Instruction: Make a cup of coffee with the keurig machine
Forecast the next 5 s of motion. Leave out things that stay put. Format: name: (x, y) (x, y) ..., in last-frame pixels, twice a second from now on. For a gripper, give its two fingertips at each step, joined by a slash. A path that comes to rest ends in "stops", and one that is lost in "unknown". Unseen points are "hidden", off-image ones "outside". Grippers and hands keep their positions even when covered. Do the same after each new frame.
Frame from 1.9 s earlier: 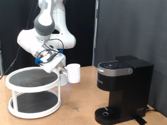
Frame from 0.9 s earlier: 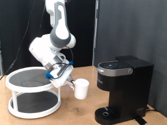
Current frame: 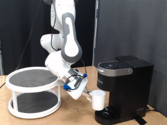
white mug: (98, 100) (103, 102) (105, 105) stops
gripper: (89, 95)/(89, 95) (95, 96)/(95, 96) (97, 100)/(97, 100) (96, 100)/(95, 103) (90, 96)/(88, 103) (90, 91)/(89, 98) (88, 79)/(87, 86) (88, 70)/(87, 76) (92, 60)/(93, 63) (97, 47)/(98, 48) (99, 40)/(101, 40)

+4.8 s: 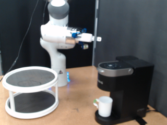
gripper: (99, 40)/(100, 40) (102, 41)/(105, 40) (105, 40)/(113, 41) (104, 44)/(113, 45) (106, 45)/(116, 45) (107, 50)/(117, 51) (107, 57)/(114, 59) (110, 62)/(110, 63) (110, 65)/(110, 65) stops

